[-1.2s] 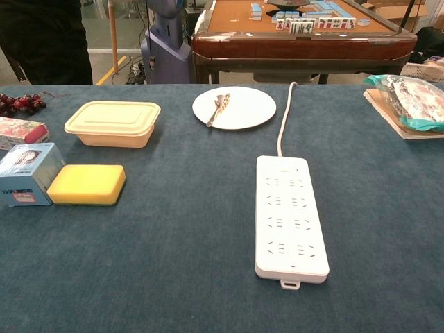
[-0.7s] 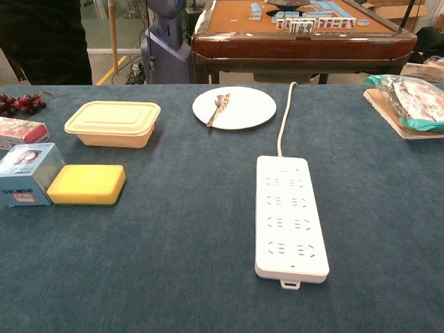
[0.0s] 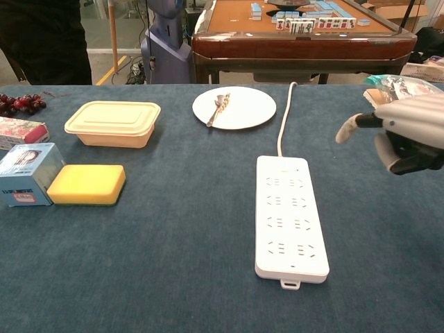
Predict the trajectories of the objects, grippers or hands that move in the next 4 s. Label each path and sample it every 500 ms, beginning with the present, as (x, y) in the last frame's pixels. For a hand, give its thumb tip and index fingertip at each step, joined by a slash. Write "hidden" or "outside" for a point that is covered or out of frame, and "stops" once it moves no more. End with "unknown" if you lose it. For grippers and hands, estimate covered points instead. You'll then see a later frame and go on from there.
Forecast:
right robot hand: (379, 137)/(339, 140) (325, 157)/(296, 160) (314, 160)/(288, 163) (312, 161)/(287, 165) (312, 164)/(287, 169) (312, 164)/(287, 169) (312, 164)/(287, 170) (393, 113)/(366, 112) outside
human hand on the left: outside outside outside outside (85, 49)/(90, 52) (101, 7)/(105, 10) outside outside outside

